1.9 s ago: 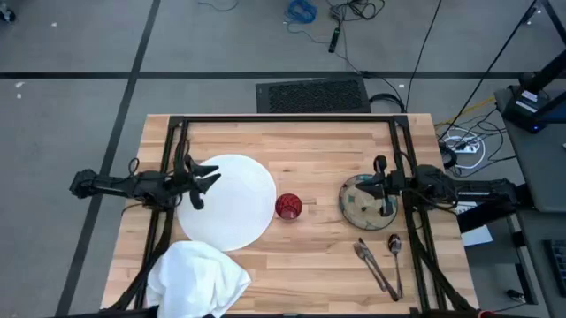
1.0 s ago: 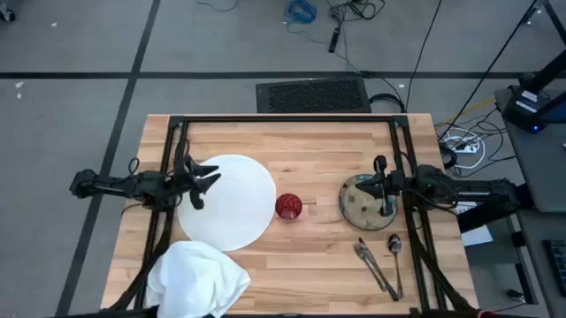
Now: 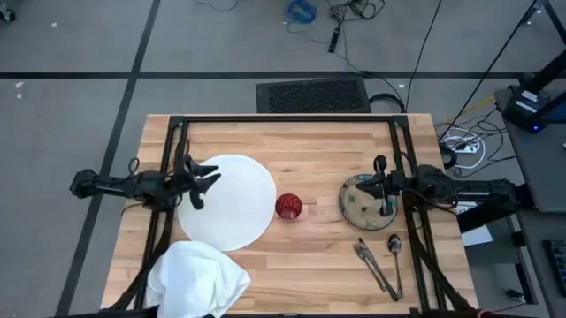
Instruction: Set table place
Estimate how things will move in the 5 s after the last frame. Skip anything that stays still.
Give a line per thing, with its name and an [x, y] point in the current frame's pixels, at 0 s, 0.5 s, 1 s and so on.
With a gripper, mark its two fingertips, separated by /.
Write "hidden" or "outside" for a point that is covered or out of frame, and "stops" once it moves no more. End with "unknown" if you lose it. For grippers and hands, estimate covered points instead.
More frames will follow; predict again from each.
left gripper: [219, 166]/[221, 174] [219, 166]/[221, 174] [219, 166]/[221, 174] [219, 166]/[221, 173] [218, 165]/[221, 173] [216, 162]/[219, 170] [213, 159]/[216, 166] [207, 152]/[209, 158] [210, 147]/[213, 151] [251, 167]/[253, 178] [264, 181]/[264, 196]
right gripper: [356, 185]/[356, 186] [356, 185]/[356, 186] [356, 182]/[356, 184] [356, 176]/[356, 179] [356, 171]/[356, 174] [348, 170]/[348, 172] [339, 168]/[339, 170] [331, 166]/[331, 169] [328, 169]/[328, 171] [326, 167]/[326, 169] [324, 163]/[323, 166]

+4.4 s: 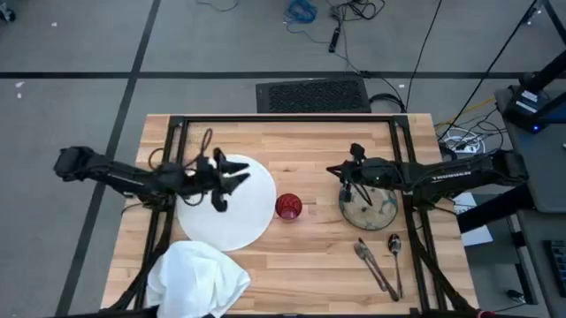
red glass cup: [288, 208] [288, 208] [288, 208] [288, 208] [289, 207] [293, 205] [297, 203] [299, 202] [300, 201] [309, 187] [319, 169]
left gripper: [249, 164]/[250, 174] [261, 178]/[262, 192] [274, 192]/[273, 210] [280, 205]/[277, 222] [276, 213]/[273, 223] [282, 210]/[283, 220] [289, 206]/[292, 218] [292, 203]/[299, 216] [293, 200]/[305, 216] [302, 186]/[316, 200] [312, 170]/[328, 182]
right gripper: [326, 168]/[326, 170] [324, 164]/[324, 167] [322, 160]/[322, 164] [321, 158]/[320, 163] [323, 161]/[322, 166] [326, 170]/[326, 176] [329, 179]/[329, 185] [331, 183]/[331, 189] [331, 183]/[331, 189] [335, 180]/[335, 186] [339, 176]/[339, 182]

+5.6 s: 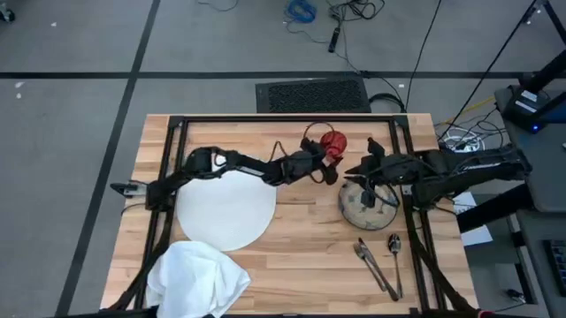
round white placemat: [225, 202] [225, 202] [225, 202] [225, 202] [225, 202] [225, 202] [225, 202] [226, 203] [230, 204] [234, 205] [265, 209]
left gripper: [324, 150]/[342, 159] [327, 151]/[345, 160] [328, 151]/[345, 160] [328, 151]/[347, 161] [326, 148]/[347, 162] [323, 143]/[345, 163] [320, 142]/[342, 163] [311, 146]/[331, 167] [295, 178]/[307, 191] [279, 210]/[282, 216] [294, 195]/[297, 218]
right gripper: [345, 172]/[345, 178] [344, 172]/[344, 178] [344, 172]/[344, 178] [344, 172]/[344, 178] [344, 173]/[344, 179] [344, 173]/[344, 179] [344, 174]/[344, 179] [345, 175]/[345, 180] [343, 179]/[343, 185] [341, 184]/[341, 190] [337, 176]/[334, 195]

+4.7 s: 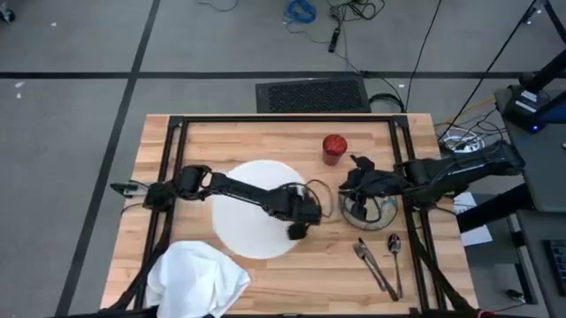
round white placemat: [261, 209] [268, 209] [269, 209] [272, 209] [280, 209] [284, 207] [290, 205] stops
left gripper: [302, 209]/[303, 215] [288, 185]/[292, 220] [250, 166]/[270, 202] [256, 163]/[272, 184] [263, 153]/[276, 172] [265, 151]/[277, 172] [265, 153]/[277, 175] [266, 155]/[277, 177] [267, 156]/[277, 178] [268, 153]/[279, 176] [267, 141]/[279, 163]
right gripper: [339, 186]/[339, 193] [336, 169]/[331, 197] [313, 178]/[311, 208] [315, 198]/[314, 207] [325, 200]/[325, 205] [329, 198]/[329, 202] [334, 193]/[334, 198] [336, 183]/[336, 195] [338, 170]/[338, 192] [338, 177]/[344, 202] [343, 205]/[357, 224]

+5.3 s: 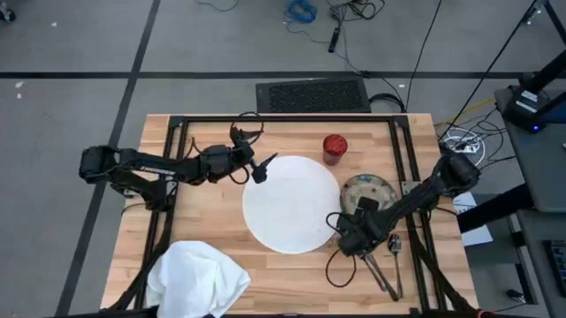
patterned ceramic plate: [369, 202] [369, 201] [362, 197] [355, 192] [319, 194] [295, 195] [289, 197] [289, 204] stops
left gripper: [264, 132]/[278, 153] [264, 132]/[278, 153] [263, 131]/[277, 152] [263, 131]/[277, 152] [263, 134]/[277, 156] [265, 144]/[278, 166] stops
right gripper: [351, 216]/[367, 228] [364, 222]/[367, 227] [359, 217]/[361, 222] [353, 212]/[356, 217] [324, 214]/[327, 220] [304, 214]/[307, 219] [299, 216]/[302, 222] [301, 222]/[304, 230] [310, 217]/[316, 237] [307, 223]/[312, 236] [303, 223]/[306, 230]

